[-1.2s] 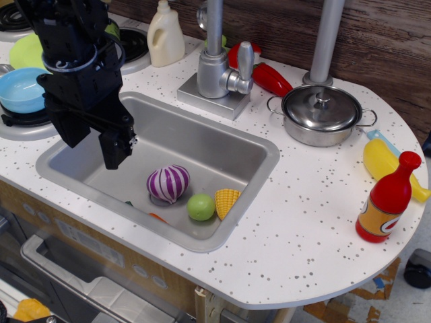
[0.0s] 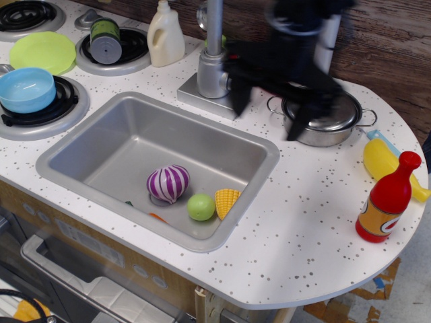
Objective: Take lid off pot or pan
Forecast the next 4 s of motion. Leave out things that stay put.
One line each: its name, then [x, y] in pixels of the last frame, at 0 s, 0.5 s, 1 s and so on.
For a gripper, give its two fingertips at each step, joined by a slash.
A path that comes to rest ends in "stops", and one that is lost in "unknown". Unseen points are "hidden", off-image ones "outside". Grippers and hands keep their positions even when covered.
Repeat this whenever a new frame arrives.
silver pot lid: [321, 108] [321, 108] [321, 108] [321, 108] [318, 107] [317, 106] [324, 97] [313, 114] [300, 134]
black robot gripper: [238, 115]/[291, 139] [302, 95]/[349, 117] [313, 81]/[352, 101] [308, 87]/[344, 105] [309, 96]/[331, 107] [314, 100]/[324, 103] [321, 87]/[334, 92] [309, 103]/[324, 109] [294, 124]/[309, 131]

